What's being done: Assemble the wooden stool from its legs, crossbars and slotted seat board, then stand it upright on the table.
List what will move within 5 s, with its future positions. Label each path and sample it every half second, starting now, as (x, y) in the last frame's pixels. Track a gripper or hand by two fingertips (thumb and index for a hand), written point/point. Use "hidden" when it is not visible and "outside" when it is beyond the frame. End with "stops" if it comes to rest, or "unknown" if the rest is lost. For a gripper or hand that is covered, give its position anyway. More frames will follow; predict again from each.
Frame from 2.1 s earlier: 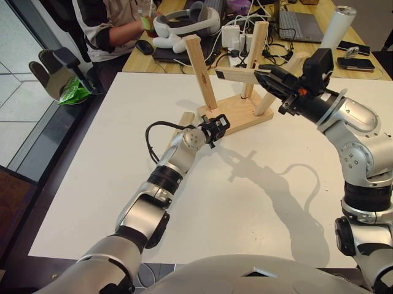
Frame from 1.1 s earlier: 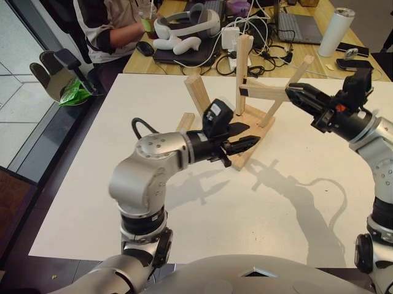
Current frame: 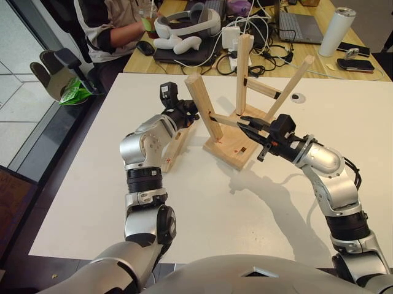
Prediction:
wooden stool assembly: (239, 112) (241, 111) (245, 109) (246, 108) (246, 108) (246, 108) (245, 108) (244, 106) (245, 106) (243, 106) (248, 107)
wooden crossbar with black ends: (235, 123) (235, 120) (241, 116) (241, 116) (241, 116) (241, 115) (240, 115) (240, 114) (240, 112) (238, 126) (242, 131)
left gripper: (194, 103)/(200, 116) (197, 101)/(201, 111) (203, 98)/(206, 104) (206, 100)/(214, 106) (205, 100)/(222, 104) (201, 92)/(221, 94) (207, 91)/(220, 95) (208, 89)/(217, 92) (209, 88)/(218, 92) (207, 88)/(216, 92) (210, 89)/(220, 93)
right gripper: (237, 123)/(241, 117) (237, 119)/(240, 113) (243, 116)/(247, 111) (242, 116)/(246, 111) (242, 115)/(246, 110) (241, 114)/(245, 108) (241, 114)/(245, 108) (242, 113)/(246, 107) (241, 110)/(245, 104) (243, 128)/(247, 122) (252, 137)/(255, 130)

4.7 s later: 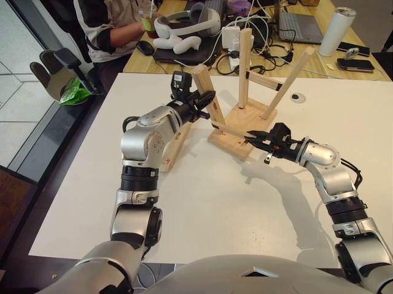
wooden stool assembly: (243, 105) (251, 109) (253, 110) (253, 110) (253, 109) (252, 109) (251, 109) (247, 108) (244, 107) stops
wooden crossbar with black ends: (237, 133) (245, 130) (251, 120) (247, 119) (245, 120) (244, 121) (243, 121) (241, 117) (240, 114) stops
left gripper: (206, 88)/(216, 92) (212, 90)/(222, 94) (214, 91)/(223, 94) (214, 91)/(223, 94) (213, 90)/(223, 94) (213, 90)/(223, 94) (212, 90)/(222, 94) (209, 89)/(219, 93) (207, 89)/(217, 93) stops
right gripper: (244, 138)/(247, 132) (257, 136)/(260, 130) (261, 128)/(265, 122) (259, 127)/(262, 121) (256, 127)/(260, 121) (255, 127)/(259, 122) (252, 126)/(256, 121) (247, 120)/(251, 115) (243, 115)/(247, 109) (242, 114)/(246, 108) (241, 112)/(244, 107)

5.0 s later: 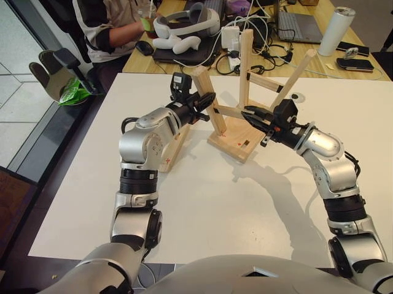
wooden stool assembly: (243, 107) (240, 107) (239, 107) (236, 105) (236, 105) (236, 105) (245, 107) (250, 108) stops
wooden crossbar with black ends: (238, 113) (236, 115) (235, 115) (232, 114) (232, 113) (233, 113) (241, 114) (249, 114) (255, 114) stops
left gripper: (206, 89)/(216, 93) (203, 91)/(212, 96) (202, 91)/(211, 96) (198, 91)/(208, 95) (198, 91)/(208, 94) (199, 91)/(208, 94) (206, 92)/(222, 97) (212, 92)/(232, 98) (218, 92)/(238, 97) (204, 107)/(223, 112) (176, 132)/(194, 136)
right gripper: (241, 112)/(244, 107) (239, 114)/(243, 108) (238, 115)/(241, 108) (235, 114)/(238, 108) (235, 113)/(238, 108) (235, 113)/(239, 107) (233, 116)/(239, 105) (234, 116)/(244, 101) (239, 114)/(253, 94) (257, 107)/(278, 90) (285, 95)/(315, 87)
person's hand: (155, 14)/(161, 16) (155, 15)/(161, 17) (155, 15)/(161, 17) (155, 15)/(161, 17) (155, 15)/(162, 17) (172, 9)/(181, 12) (173, 4)/(181, 6) stops

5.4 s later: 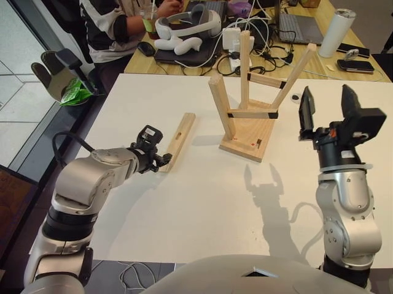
slotted wooden leg marked 4: (177, 142) (177, 142) (177, 142) (178, 142) (106, 34) hidden (239, 3) (247, 5) (246, 4) (246, 3) hidden
left gripper: (154, 151)/(171, 156) (157, 151)/(175, 155) (164, 154)/(182, 157) (166, 154)/(177, 157) (91, 61)/(109, 71) (174, 1)/(192, 5) (211, 0)/(238, 18) (219, 0)/(243, 27) (208, 0)/(239, 27) (166, 26)/(202, 43) (142, 68)/(176, 70)
right gripper: (307, 86)/(345, 85) (277, 95)/(314, 91) (259, 97)/(296, 92) (263, 94)/(300, 90) (276, 65)/(309, 64) outside outside outside outside outside outside

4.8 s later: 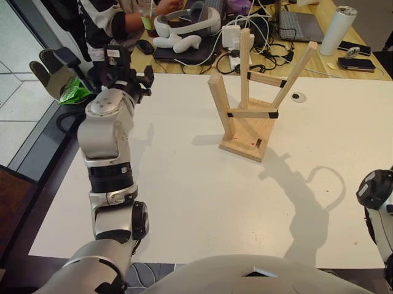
wooden stool assembly: (251, 107) (252, 107) (262, 107) (264, 107) (262, 106) (261, 105) (261, 105) (261, 105) (261, 105) (264, 104) (270, 101)
wooden crossbar with black ends: (253, 114) (257, 114) (274, 116) (278, 116) (276, 115) (274, 114) (274, 114) (274, 114) (275, 114) (280, 112) (294, 108)
slotted wooden leg marked 4: hidden (370, 88) (343, 132) (331, 126) (317, 116) (314, 110) (324, 108) (326, 119) (321, 118) (317, 114) (322, 110)
left gripper: (115, 66)/(150, 67) (183, 70)/(216, 74) (206, 67)/(237, 72) (209, 69)/(238, 73) (208, 68)/(237, 72) (201, 69)/(231, 74) (175, 56)/(209, 57) (170, 56)/(204, 57) (169, 59)/(202, 60) (167, 60)/(200, 62) (166, 59)/(199, 61)
right gripper: outside outside (367, 105)/(379, 110) (347, 101)/(359, 105) (325, 91)/(337, 94) (319, 83)/(332, 85) (333, 81)/(346, 83) (337, 94)/(350, 97) (330, 94)/(342, 96) (324, 90)/(337, 92) (329, 86)/(341, 88)

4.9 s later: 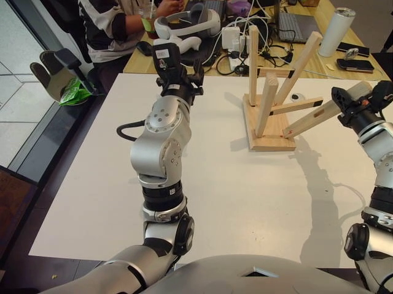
wooden stool assembly: (274, 100) (253, 107) (252, 108) (251, 109) (251, 109) (253, 110) stops
wooden crossbar with black ends: (297, 107) (284, 113) (282, 115) (280, 116) (281, 117) (283, 117) (283, 117) (282, 118) (282, 118) (286, 120) (288, 121)
slotted wooden leg marked 4: (325, 111) (312, 105) (312, 108) (312, 111) (311, 112) (311, 113) (305, 113) (302, 113) (301, 113) (304, 112) (305, 111)
right gripper: (333, 88)/(345, 91) (311, 80)/(325, 78) (313, 83)/(327, 81) (314, 85)/(328, 84) (314, 87)/(327, 86) (311, 88)/(325, 86) (304, 89)/(319, 87) (298, 85)/(313, 83) (295, 85)/(311, 82) (304, 74)/(320, 72) (309, 67)/(326, 66)

